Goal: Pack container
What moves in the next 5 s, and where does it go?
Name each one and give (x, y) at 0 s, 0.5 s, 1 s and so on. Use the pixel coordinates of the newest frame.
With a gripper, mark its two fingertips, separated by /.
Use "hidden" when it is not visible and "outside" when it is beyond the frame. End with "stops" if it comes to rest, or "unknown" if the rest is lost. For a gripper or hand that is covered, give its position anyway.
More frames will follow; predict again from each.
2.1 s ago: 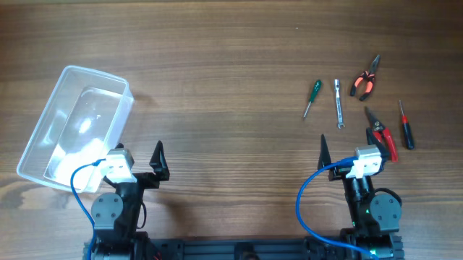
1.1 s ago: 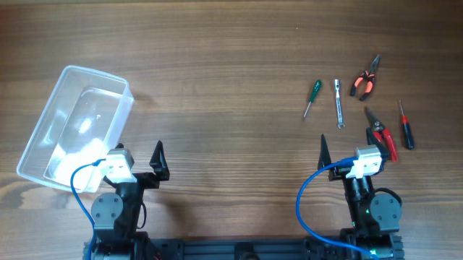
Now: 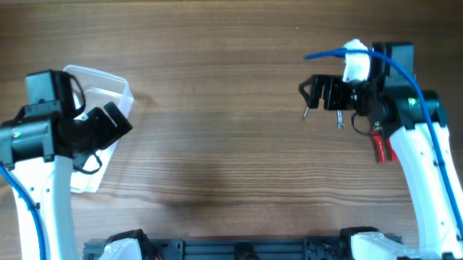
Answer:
clear plastic container: (76, 129) (76, 129) (78, 126) (81, 121) (109, 82) (210, 94) (229, 104) stops
left gripper: (111, 103)/(131, 129) (56, 132)/(76, 142) (52, 149)/(68, 157) (58, 153)/(68, 166) (69, 113)/(84, 129) (160, 91)/(163, 112) (187, 93)/(189, 116) (119, 59)/(134, 88) (120, 62)/(135, 91) (121, 64)/(136, 94) (121, 65)/(136, 95)
right gripper: (300, 87)/(310, 107) (300, 92)/(308, 108) (300, 96)/(307, 110) (300, 97)/(307, 111) (313, 75)/(312, 100) (355, 54)/(343, 83) (366, 55)/(351, 85) (429, 63)/(405, 87) (392, 60)/(380, 84) (367, 57)/(357, 81) (370, 58)/(361, 81)

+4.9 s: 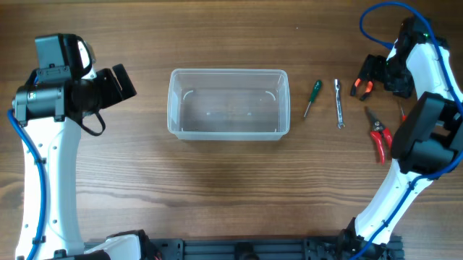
orange and black pliers: (366, 79) (366, 79) (369, 79) (371, 60) (366, 17) (235, 77) (231, 110) stops
right gripper: (369, 56)/(360, 80) (373, 61)/(363, 82) (375, 67)/(367, 84) (376, 56)/(370, 74) (374, 22)/(367, 48) (258, 66)/(265, 79) (247, 98)/(248, 105) (283, 33)/(281, 58) (306, 32)/(300, 60) (307, 64)/(300, 85) (309, 81)/(311, 93)

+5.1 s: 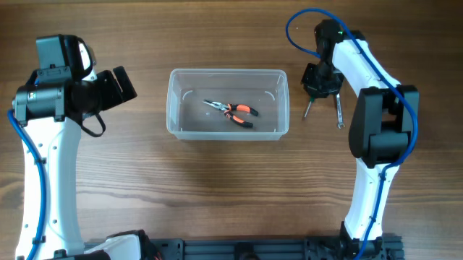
green screwdriver: (313, 97) (311, 72) hidden (231, 101) stops
right gripper: (310, 84)/(314, 94) (307, 58)/(312, 68) (233, 78)/(243, 89) (227, 87)/(237, 99) (265, 69)/(279, 88) (341, 59)/(339, 85) (330, 65)/(329, 90) (327, 69)/(326, 92) (324, 71)/(325, 92) (327, 75)/(330, 91) (330, 79)/(335, 89)

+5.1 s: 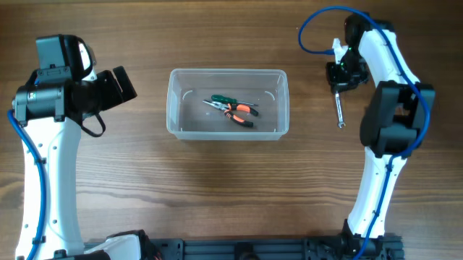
silver wrench: (339, 104) (296, 106) (253, 109) (244, 111) stops
right gripper: (331, 79)/(336, 89) (284, 88)/(290, 97) (237, 97)/(244, 105) (290, 73)/(292, 92) (367, 42)/(364, 75) (389, 97)/(375, 129) (367, 110)/(358, 138) (351, 121)/(347, 145) (362, 122)/(357, 144) (367, 124)/(364, 142) (370, 128)/(369, 142)

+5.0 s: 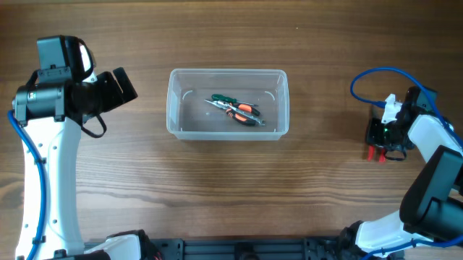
red-handled snips: (376, 135) (372, 134) (237, 84) (221, 123) stops
red and black screwdriver: hidden hidden (407, 127) (407, 127) (407, 127) (407, 127) (405, 127) (394, 106) (323, 90) (232, 105) (231, 116)
right gripper: (370, 128)/(369, 142) (366, 126)/(365, 142) (250, 92)/(256, 105) (244, 104)/(249, 116) (342, 55)/(350, 81) (409, 99)/(404, 124) (398, 118)/(396, 134) (391, 104)/(391, 117) (325, 89)/(326, 100) (235, 102)/(239, 111) (268, 51)/(279, 72)

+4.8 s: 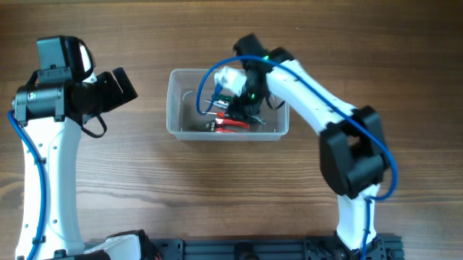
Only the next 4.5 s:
left gripper: (122, 68)/(137, 97) (133, 45)/(144, 77) (124, 44)/(138, 71) (96, 94)/(124, 100) (84, 132)/(118, 126) (90, 144)/(124, 140) (90, 144)/(124, 140) (94, 144)/(128, 139) (103, 142)/(139, 137) (113, 139)/(150, 135)
right gripper: (230, 110)/(238, 120) (322, 15)/(331, 40) (370, 29)/(378, 49) (354, 90)/(381, 101) (343, 131)/(381, 137) (334, 135)/(376, 135) (326, 132)/(373, 126) (326, 133)/(370, 129) stops

